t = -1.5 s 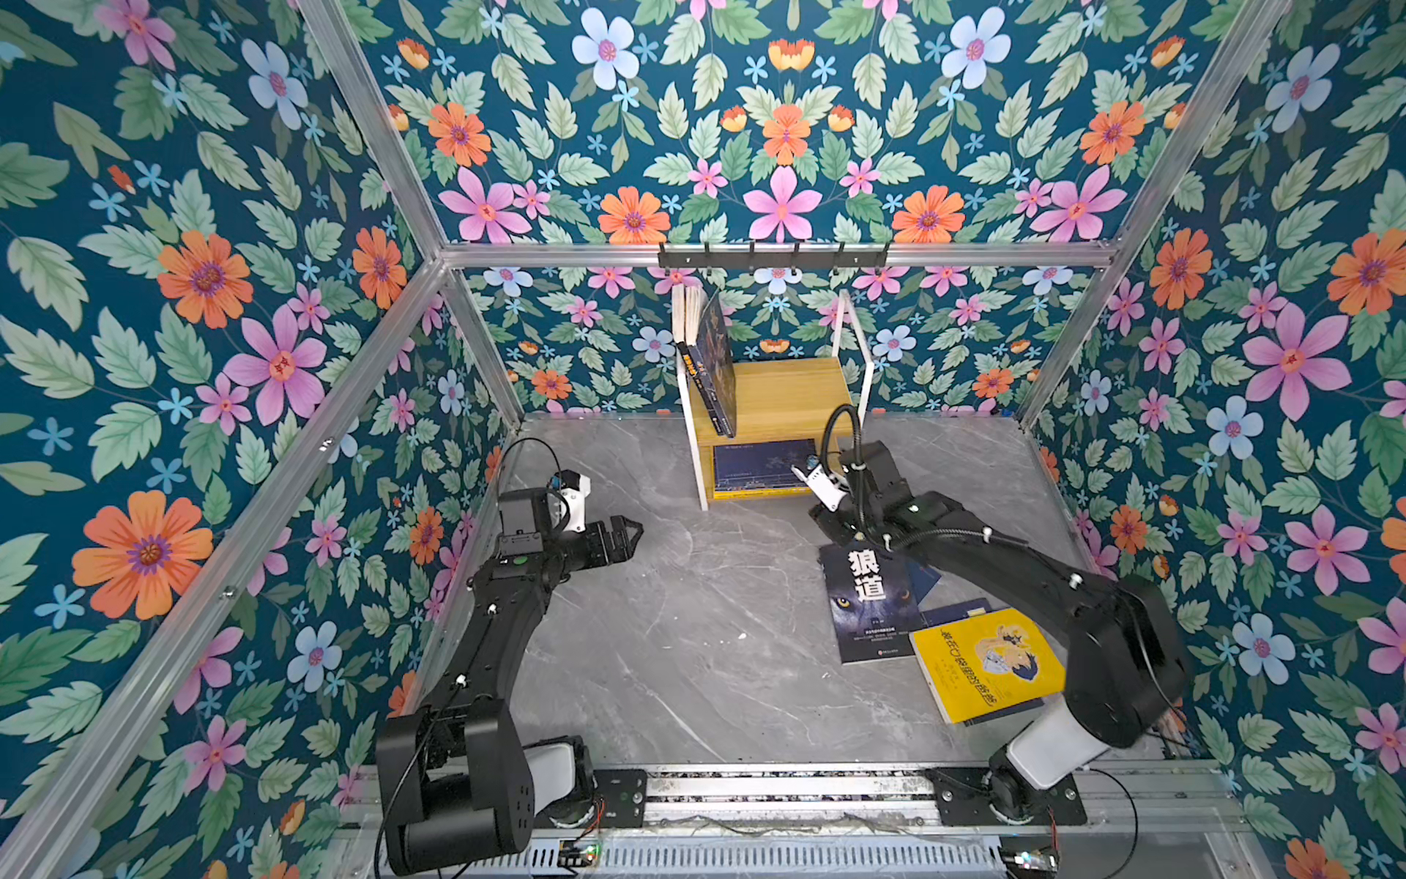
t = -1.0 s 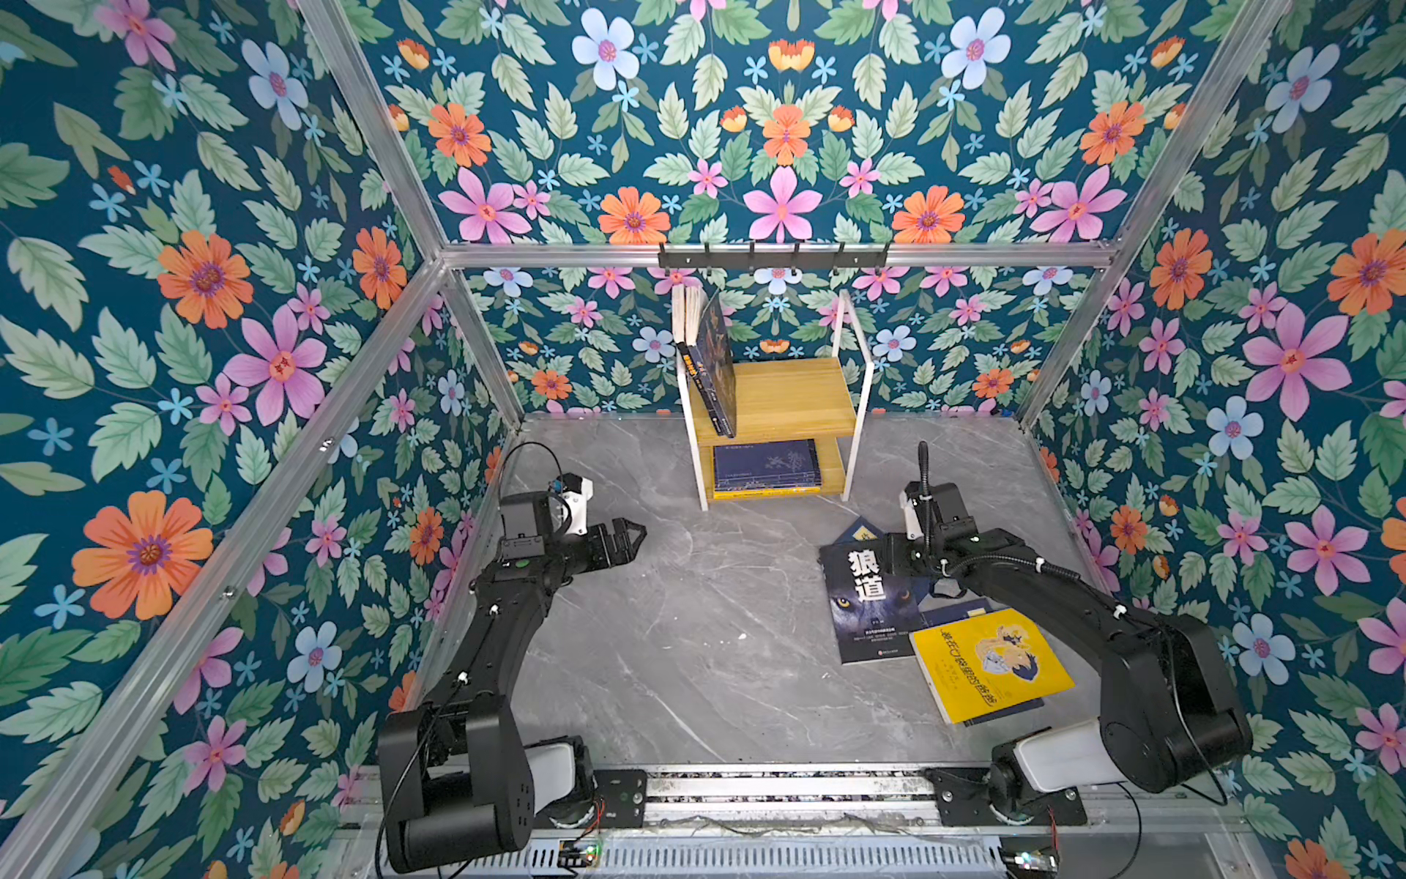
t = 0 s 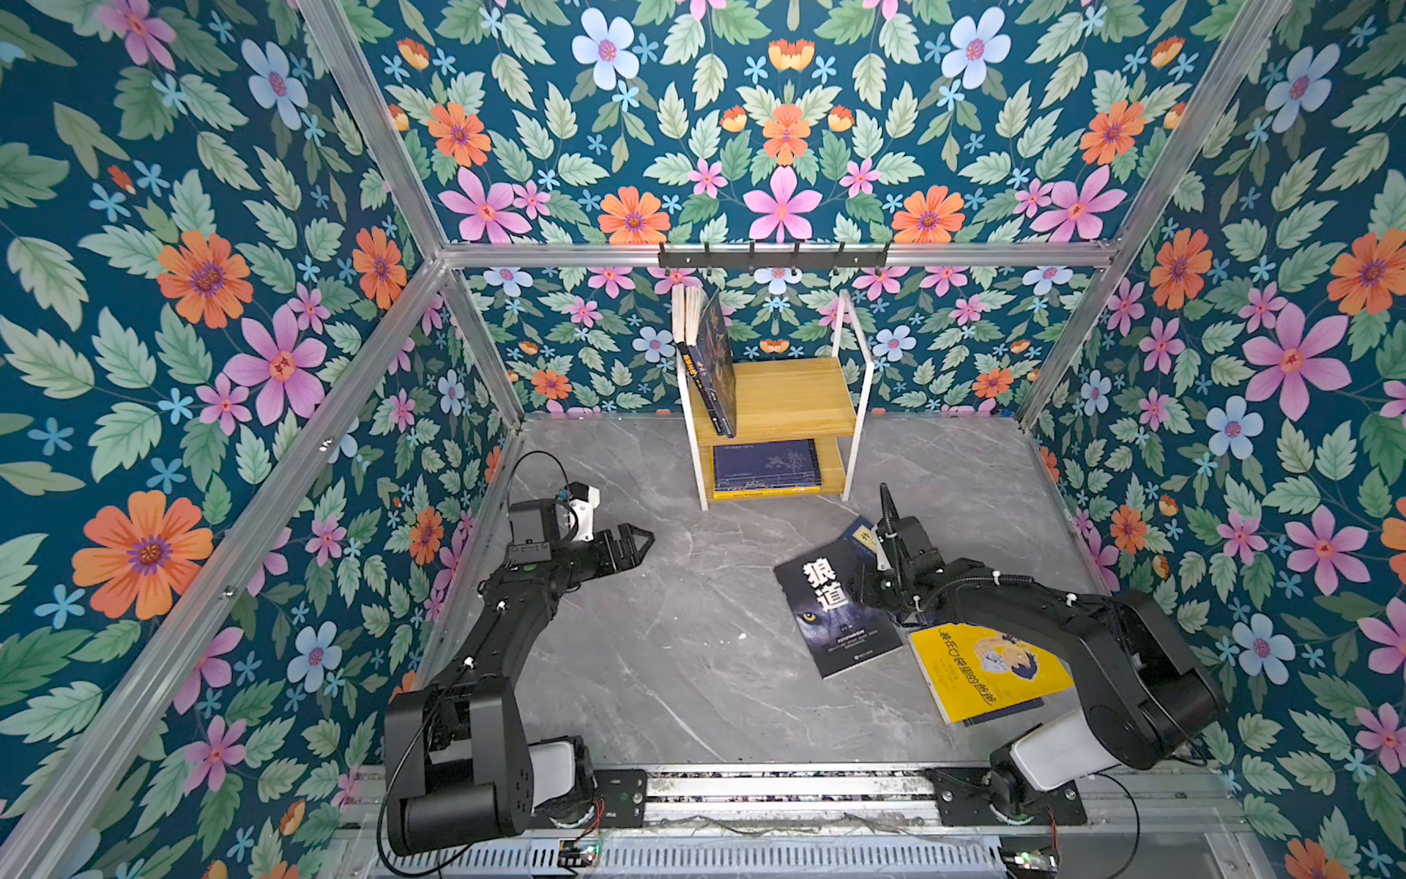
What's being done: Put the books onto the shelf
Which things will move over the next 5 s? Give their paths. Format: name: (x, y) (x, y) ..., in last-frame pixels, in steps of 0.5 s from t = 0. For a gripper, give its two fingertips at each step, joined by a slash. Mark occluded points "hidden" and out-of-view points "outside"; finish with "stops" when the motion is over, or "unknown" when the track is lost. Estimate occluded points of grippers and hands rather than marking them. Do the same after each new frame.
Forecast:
black book with white Chinese title: (837, 609) (805, 617) (773, 625) (743, 635) (743, 635) (694, 631) stops
blue book with yellow label: (872, 569) (858, 565) (844, 561) stops
robot's left gripper: (613, 549)/(652, 537) (622, 568)/(659, 553) (648, 594)/(682, 576) (652, 593)/(680, 577) stops
robot's right gripper: (846, 590)/(870, 594) (786, 586)/(808, 588) (790, 609)/(813, 613) (757, 610)/(779, 614) (784, 643)/(807, 646) (726, 660)/(748, 662) (725, 635)/(745, 639) (730, 632)/(746, 635) (722, 627)/(735, 630) (712, 613)/(725, 617) (714, 611)/(723, 614)

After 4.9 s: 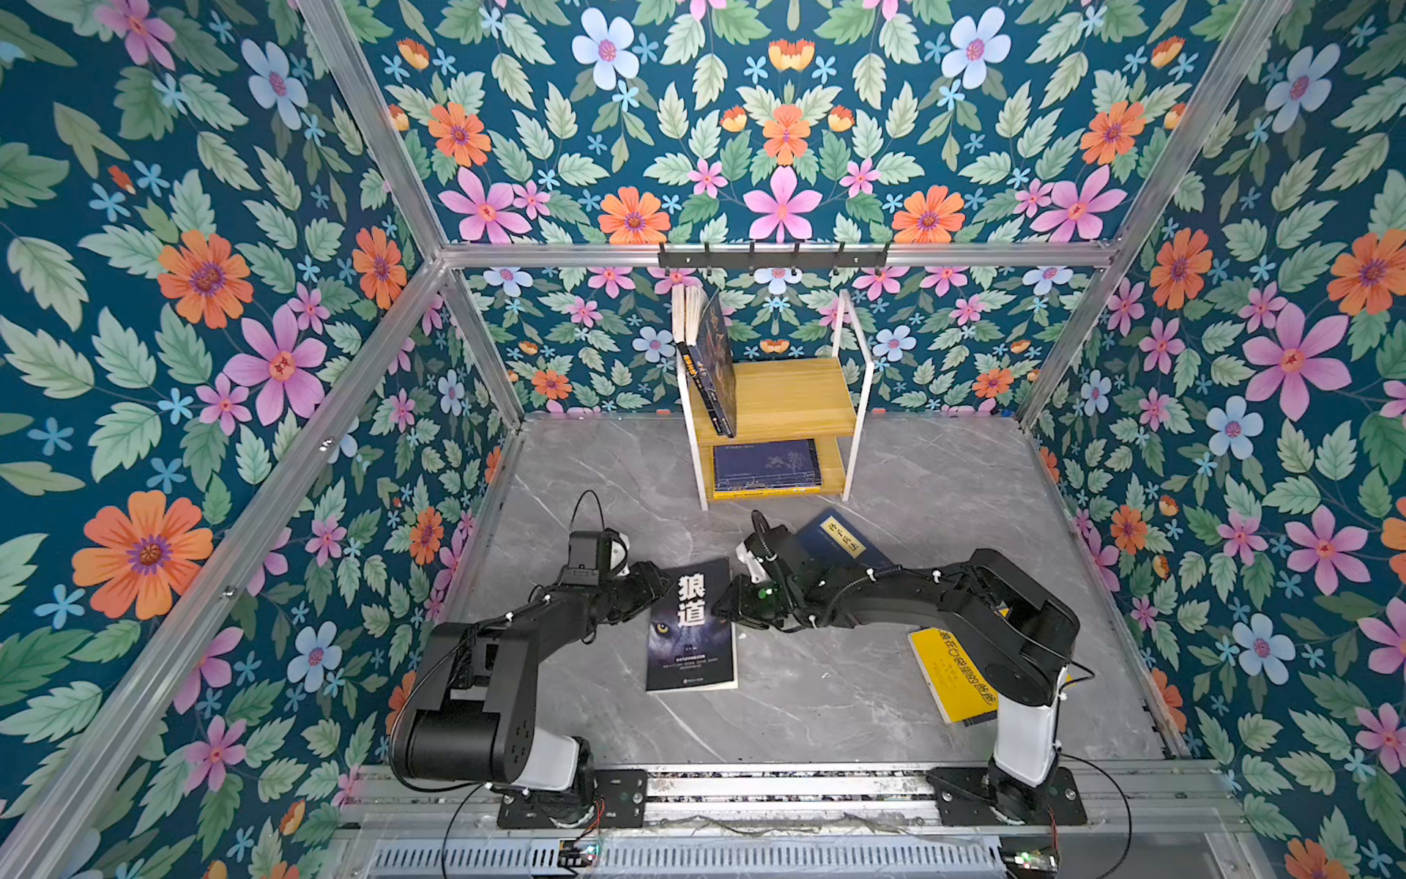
black book with white Chinese title: (690, 624) (699, 608) (709, 593) (715, 580) (712, 579) (708, 570) (704, 553) (721, 558) (742, 569) (748, 587) (751, 606)
robot's left gripper: (652, 596)/(673, 583) (650, 599)/(678, 580) (668, 581)/(690, 561) (684, 572)/(700, 556) (698, 559)/(703, 555) (698, 550)/(701, 547) (694, 525)/(695, 523) (690, 521)/(692, 518) (662, 518)/(687, 516) (666, 518)/(695, 542) (704, 564)/(720, 603)
robot's right gripper: (712, 611)/(723, 615) (724, 602)/(726, 603) (735, 582)/(736, 582) (745, 565)/(746, 566) (745, 573)/(747, 575) (746, 572)/(764, 586) (724, 553)/(736, 564) (721, 547)/(721, 547) (746, 559)/(747, 558) (789, 623)/(790, 618) (773, 623)/(773, 618)

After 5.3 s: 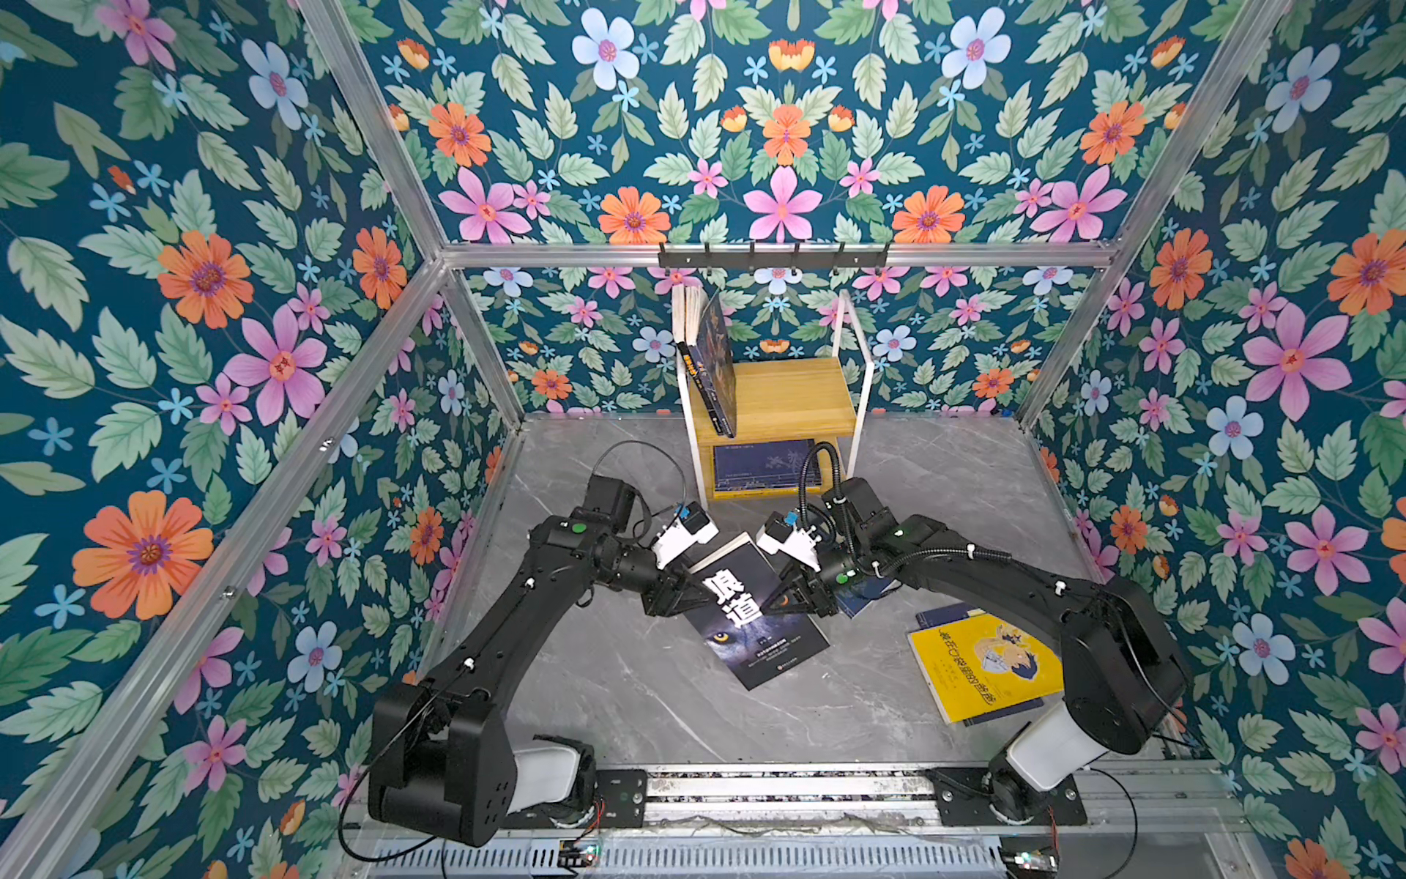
black book with white Chinese title: (747, 611) (716, 578) (694, 550) (701, 543) (701, 541) (694, 544) (707, 547) (733, 542) (783, 489) (813, 410) (790, 356)
robot's left gripper: (710, 583)/(717, 600) (703, 577)/(706, 581) (675, 550)/(679, 551) (675, 545)/(679, 544) (676, 546)/(680, 544) (675, 546)/(678, 543) (665, 538)/(676, 530) (632, 522)/(652, 514) (616, 531)/(648, 525) (618, 528)/(652, 528) (582, 519)/(633, 530)
robot's right gripper: (761, 609)/(761, 605) (766, 606)/(776, 584) (737, 608)/(759, 576) (698, 596)/(723, 564) (689, 588)/(718, 555) (695, 560)/(698, 557) (714, 566)/(719, 561) (749, 569)/(755, 564) (794, 524)/(801, 521) (820, 421)/(827, 419) (787, 364)/(794, 364)

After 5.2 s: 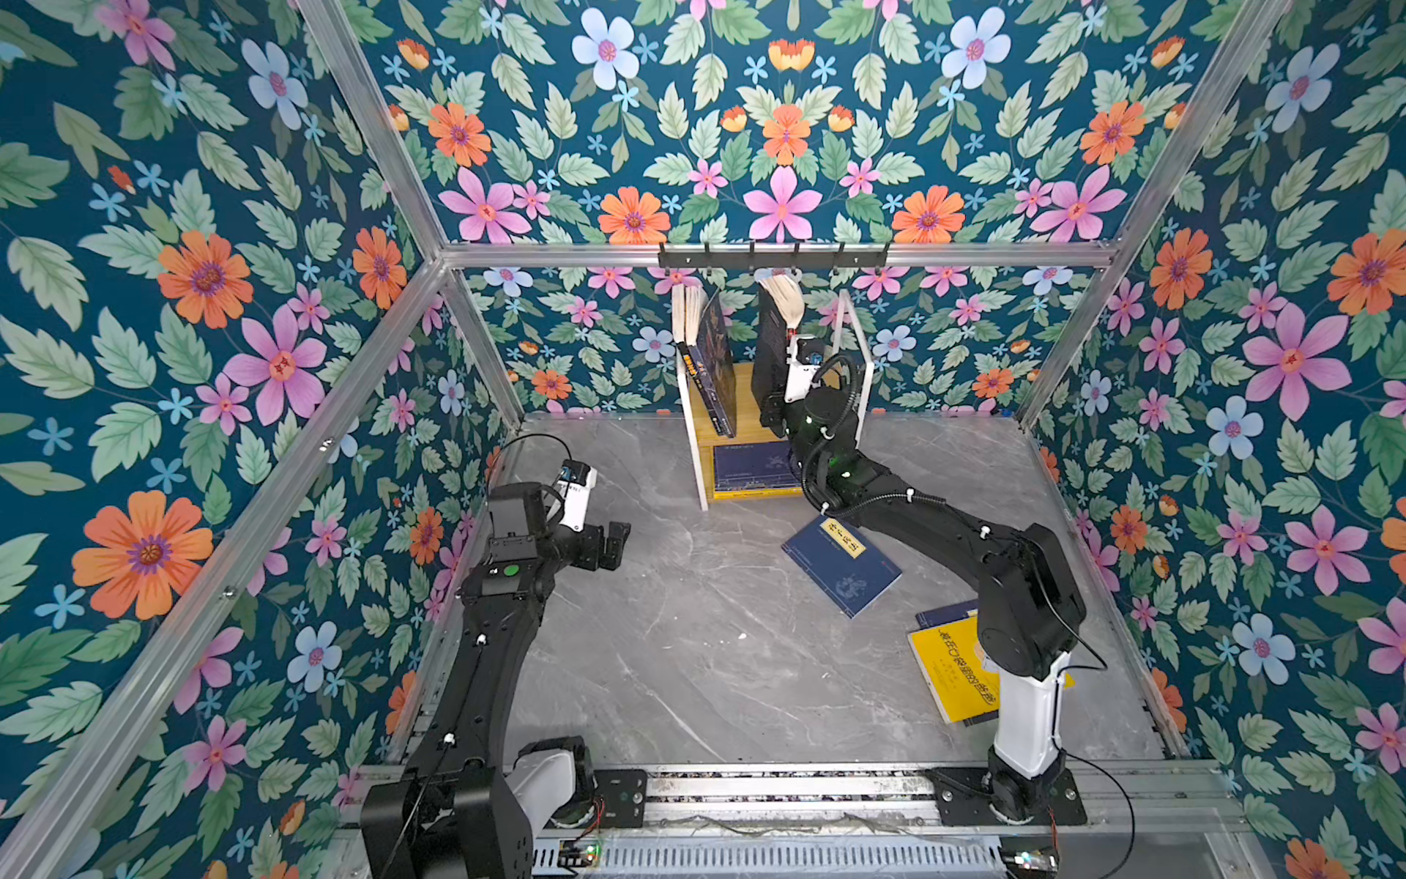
black book with white Chinese title: (776, 354) (749, 358) (734, 363) stops
robot's right gripper: (775, 363)/(782, 362) (747, 371)/(759, 369) (734, 395)/(755, 388) (724, 420)/(751, 401) (748, 428)/(773, 403) (733, 434)/(745, 419) (730, 436)/(742, 418) (737, 443)/(756, 414) (728, 436)/(741, 406) (725, 429)/(736, 402) (745, 436)/(763, 406)

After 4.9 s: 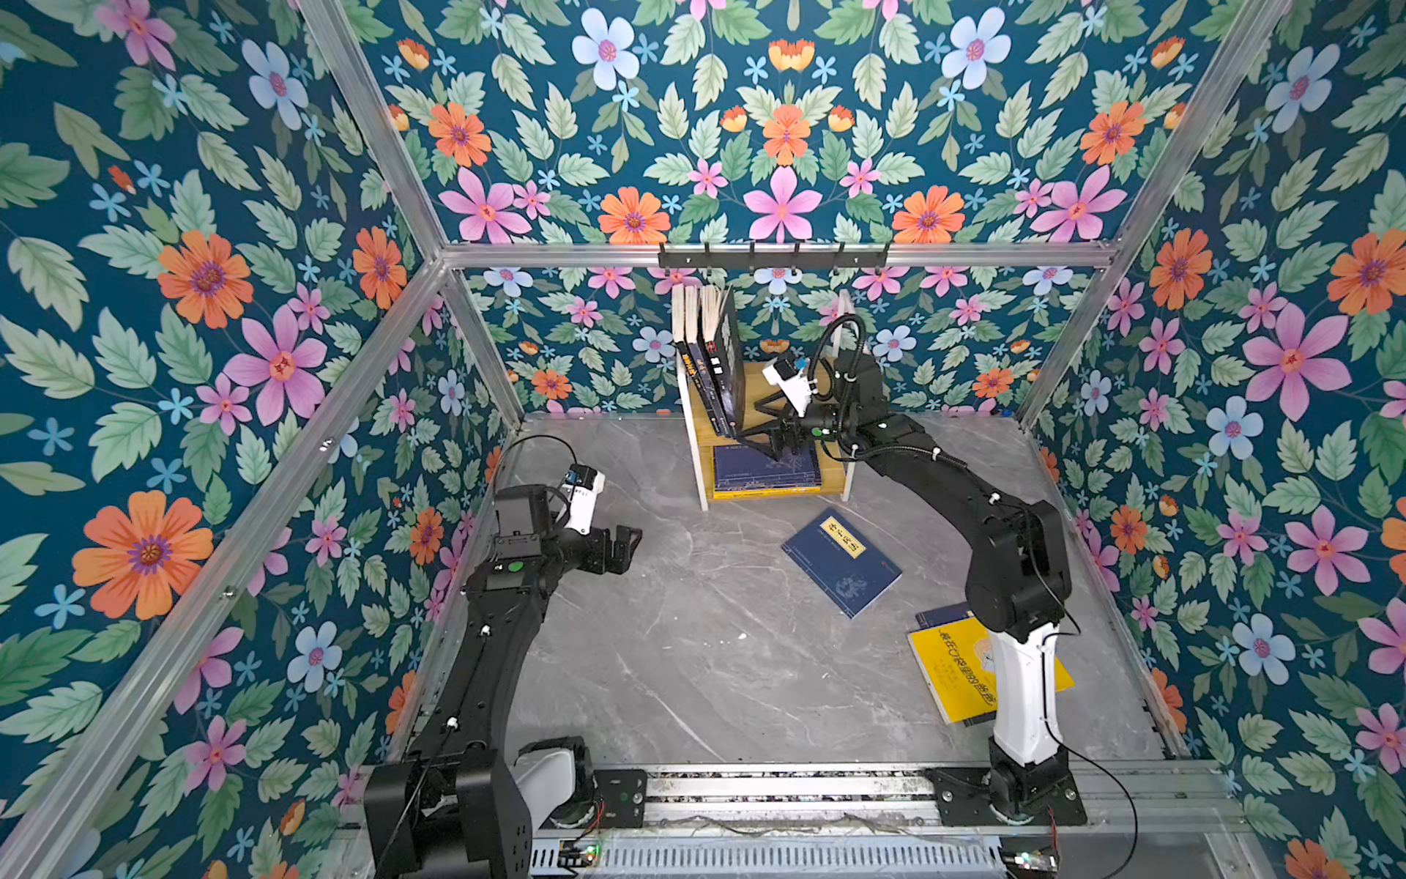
blue book with yellow label: (841, 560) (841, 560) (841, 560) (841, 560) (806, 572) (764, 589) (764, 589) (764, 589) (753, 586) (729, 577) (705, 569)
robot's left gripper: (591, 523)/(640, 534) (597, 525)/(644, 532) (598, 526)/(645, 532) (600, 526)/(646, 532) (606, 528)/(651, 534) (642, 548)/(682, 560) (661, 563)/(701, 574) (663, 564)/(702, 571) (666, 562)/(704, 568) (657, 566)/(696, 566) (647, 558)/(686, 553)
robot's right gripper: (738, 435)/(754, 406) (784, 474)/(811, 446) (826, 531)/(863, 518) (834, 543)/(873, 538) (814, 551)/(848, 544) (762, 573)/(795, 557) (808, 588)/(849, 591) (813, 620)/(852, 632) (774, 598)/(809, 611) (750, 564)/(780, 575) (735, 568)/(762, 577)

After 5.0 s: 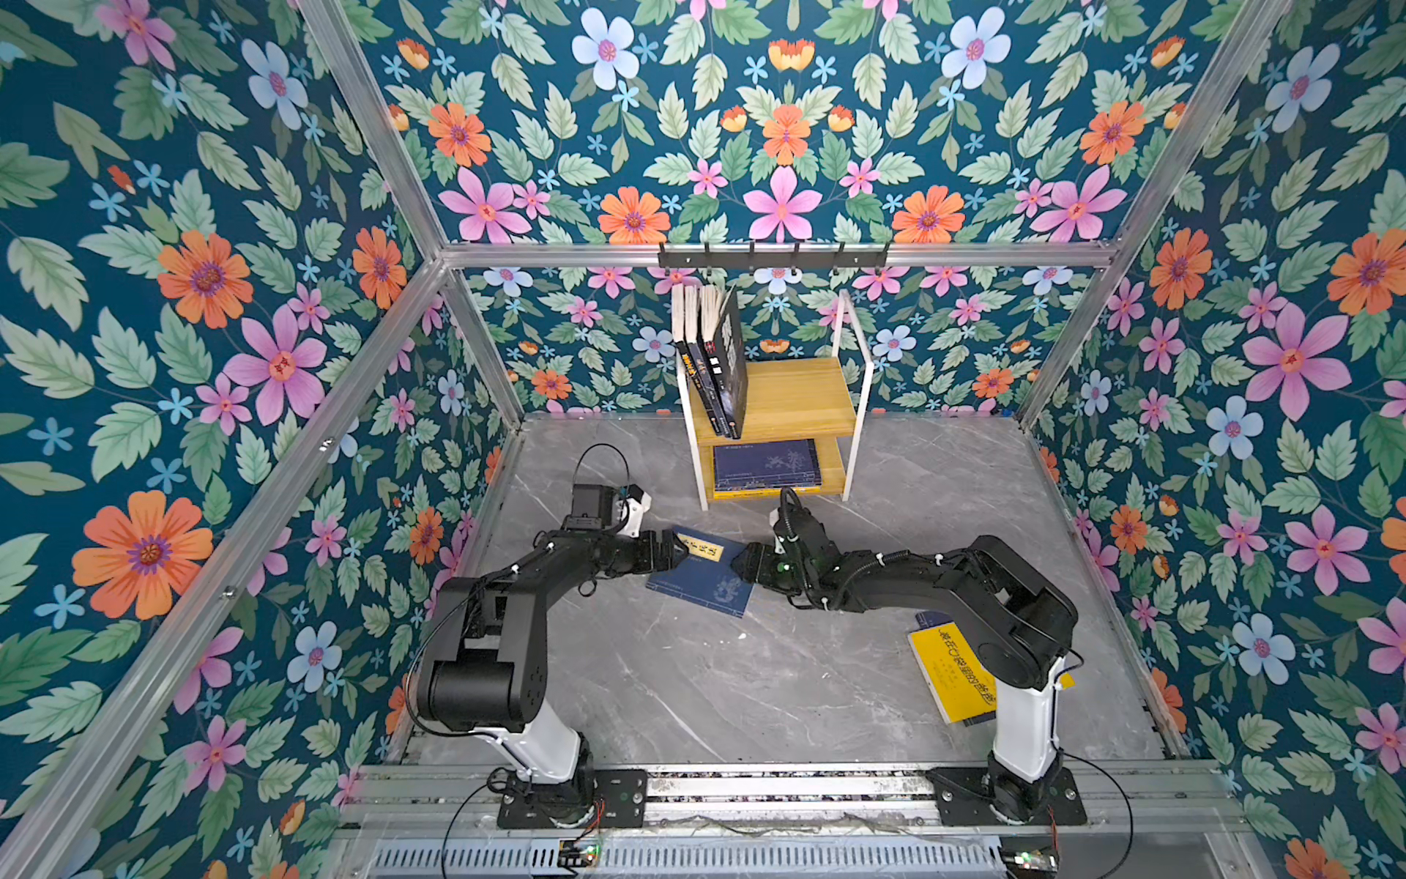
blue book with yellow label: (705, 569) (704, 566) (703, 563) (710, 564) (717, 569) (722, 575) (719, 567) (720, 569) (726, 574) (740, 580) (753, 564)
robot's left gripper: (647, 558)/(686, 552) (650, 558)/(685, 549) (663, 565)/(684, 557) (671, 562)/(684, 555) (676, 558)/(677, 558) (677, 558)/(679, 557) (675, 558)/(676, 557) (677, 558)/(678, 557) (669, 558)/(681, 548) (623, 542)/(655, 530) (591, 534)/(635, 531)
robot's right gripper: (735, 568)/(762, 577) (725, 571)/(752, 580) (717, 562)/(743, 570) (721, 566)/(746, 572) (727, 570)/(752, 576) (767, 591)/(803, 593) (726, 637)/(749, 597) (725, 616)/(735, 584) (731, 586)/(732, 582) (751, 594)/(752, 590) (765, 587)/(766, 583)

